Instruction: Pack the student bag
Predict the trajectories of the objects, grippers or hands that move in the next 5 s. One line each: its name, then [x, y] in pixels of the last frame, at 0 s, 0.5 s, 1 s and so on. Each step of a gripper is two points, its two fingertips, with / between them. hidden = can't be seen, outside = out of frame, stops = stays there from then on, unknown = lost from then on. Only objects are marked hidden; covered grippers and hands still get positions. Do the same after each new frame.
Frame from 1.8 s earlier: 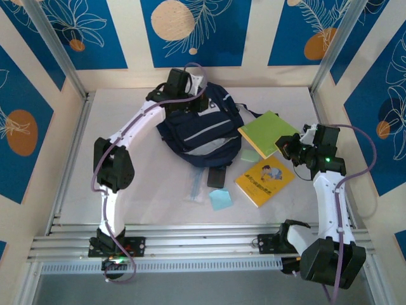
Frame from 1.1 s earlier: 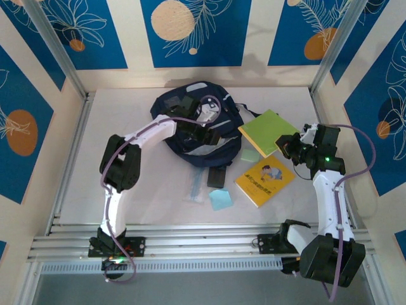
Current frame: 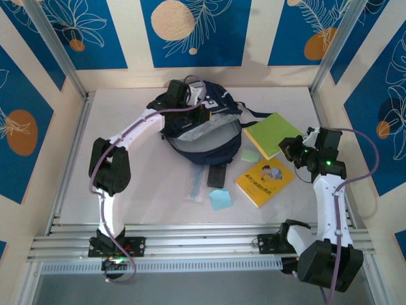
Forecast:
navy backpack: [196, 123] [193, 121] [192, 122] [188, 123] [185, 124] stops
green book: [273, 135] [224, 132] [206, 126] [192, 122] hidden hidden hidden hidden hidden hidden hidden
yellow illustrated book: [265, 180] [265, 180] [265, 180] [265, 180] [265, 180] [264, 178] [261, 175] [258, 170] [257, 168] [261, 161] [249, 135]
green sticky note pad: [251, 156] [251, 156] [251, 156] [251, 156] [251, 156] [250, 155] [247, 152] [243, 149] [240, 147] [240, 147] hidden
left gripper: [210, 116]/[209, 118] [209, 103]/[208, 105] [202, 105]/[201, 107] [191, 105]/[190, 108] [195, 118]/[190, 122] [212, 136]/[204, 142] [231, 153]/[225, 158] [246, 168]/[242, 171] [247, 167]/[244, 171] [235, 144]/[229, 150] [216, 133]/[208, 141]
right gripper: [280, 143]/[282, 147] [235, 138]/[237, 142] [216, 128]/[219, 138] [213, 126]/[219, 140] [238, 150]/[253, 168] [256, 168]/[275, 189] [258, 168]/[274, 187] [261, 167]/[271, 183] [264, 168]/[267, 175] [268, 155]/[270, 159] [258, 132]/[259, 135]

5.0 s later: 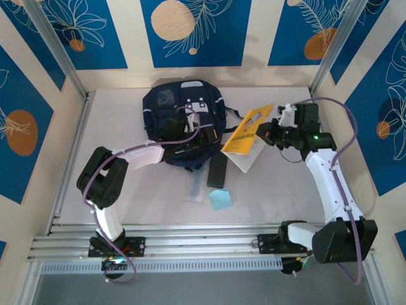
yellow illustrated book: [249, 135] [210, 137] [209, 146] [209, 145] [202, 123] [190, 122] [190, 123] [215, 124] [240, 125] [261, 127] [265, 128]
left gripper: [216, 133]/[208, 141] [193, 130]/[189, 142] [193, 139]/[191, 151] [197, 143]/[196, 149] [195, 128]/[193, 133] [188, 128]/[187, 133] [187, 130]/[186, 134] [193, 134]/[190, 137] [198, 137]/[194, 140] [202, 140]/[197, 143] [198, 139]/[195, 141]
right gripper: [258, 132]/[259, 135] [223, 132]/[224, 135] [226, 149]/[226, 153] [224, 147]/[226, 153] [222, 133]/[236, 149] [202, 134]/[211, 154] [199, 132]/[204, 149] [223, 136]/[227, 148] [247, 139]/[250, 146] [268, 142]/[269, 146] [271, 143]/[273, 147]

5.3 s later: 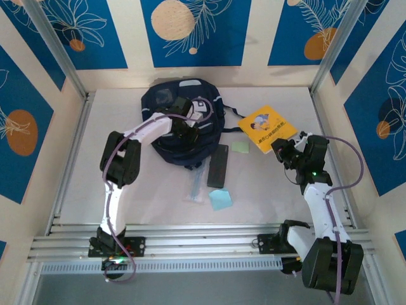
navy backpack: [183, 121] [185, 128] [187, 128] [187, 128] [187, 129] [186, 130] [182, 128] [179, 126] [178, 126] [180, 127] [183, 127]
yellow illustrated book: [267, 129] [255, 134] [215, 130] [197, 126] [195, 127] hidden hidden hidden hidden hidden hidden
black pencil case: [218, 166] [225, 168] [232, 169] stops
green sticky note pad: [240, 147] [245, 146] hidden hidden hidden hidden hidden hidden [249, 146] stops
left gripper: [196, 139]/[193, 140] [198, 116]/[197, 118] [199, 110]/[198, 112] [196, 111]/[194, 114] [193, 116]/[188, 121] [185, 122]/[178, 131] [172, 131]/[167, 138] [159, 140]/[157, 145] [153, 145]/[152, 149] [158, 145]/[157, 148] [162, 145]/[161, 148]
right gripper: [273, 144]/[275, 148] [264, 149]/[265, 152] [225, 142]/[226, 146] [205, 133]/[209, 140] [214, 136]/[225, 150] [224, 137]/[239, 152] [221, 130]/[234, 143] [217, 124]/[228, 134] [205, 128]/[213, 136] [182, 149]/[185, 155] [166, 161]/[167, 165]

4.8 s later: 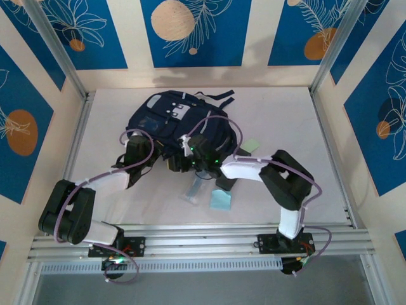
left gripper: [161, 145]/[160, 148] [163, 144]/[162, 147] [166, 144]/[165, 147] [165, 142]/[164, 145] [162, 140]/[161, 143] [155, 135]/[154, 138] [158, 130]/[150, 146] [186, 146]/[173, 168] [184, 149]/[180, 156] [182, 151]/[180, 155] [181, 151]/[180, 154]
right gripper: [167, 161]/[169, 166] [164, 160]/[166, 163] [167, 160]/[168, 163] [179, 161]/[180, 165] [193, 163]/[194, 166] [209, 159]/[211, 163] [190, 158]/[195, 163] [197, 160]/[201, 165] [203, 160]/[207, 165] [192, 151]/[196, 156] [186, 149]/[190, 153]

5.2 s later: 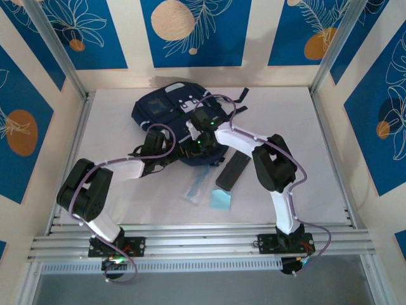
navy backpack: [181, 123] [182, 123] [180, 121] [177, 119] [169, 123] [167, 123] [166, 123] [165, 123] stops
left gripper: [181, 151]/[180, 154] [182, 152]/[180, 155] [176, 148]/[174, 151] [166, 142]/[164, 146] [155, 137]/[142, 155] [159, 153]/[150, 173] [155, 154]/[153, 164] [151, 152]/[150, 157] stops
right gripper: [186, 151]/[189, 154] [196, 150]/[197, 153] [205, 146]/[206, 149] [213, 139]/[214, 143] [184, 138]/[185, 142] [174, 143]/[176, 147] [186, 147]/[187, 152] [193, 148]/[195, 153] [175, 152]/[177, 157] [171, 154]/[173, 158] [172, 156]/[174, 160]

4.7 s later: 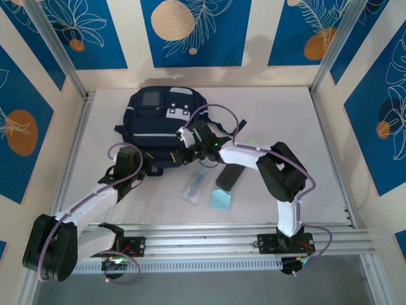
right gripper: [172, 155]/[174, 159] [172, 157]/[174, 161] [175, 159]/[177, 163] [183, 159]/[185, 163] [196, 156]/[199, 160] [197, 149]/[200, 154] [183, 160]/[185, 165] [182, 158]/[184, 163] [179, 161]/[181, 165] [183, 152]/[185, 156] [190, 153]/[191, 157]

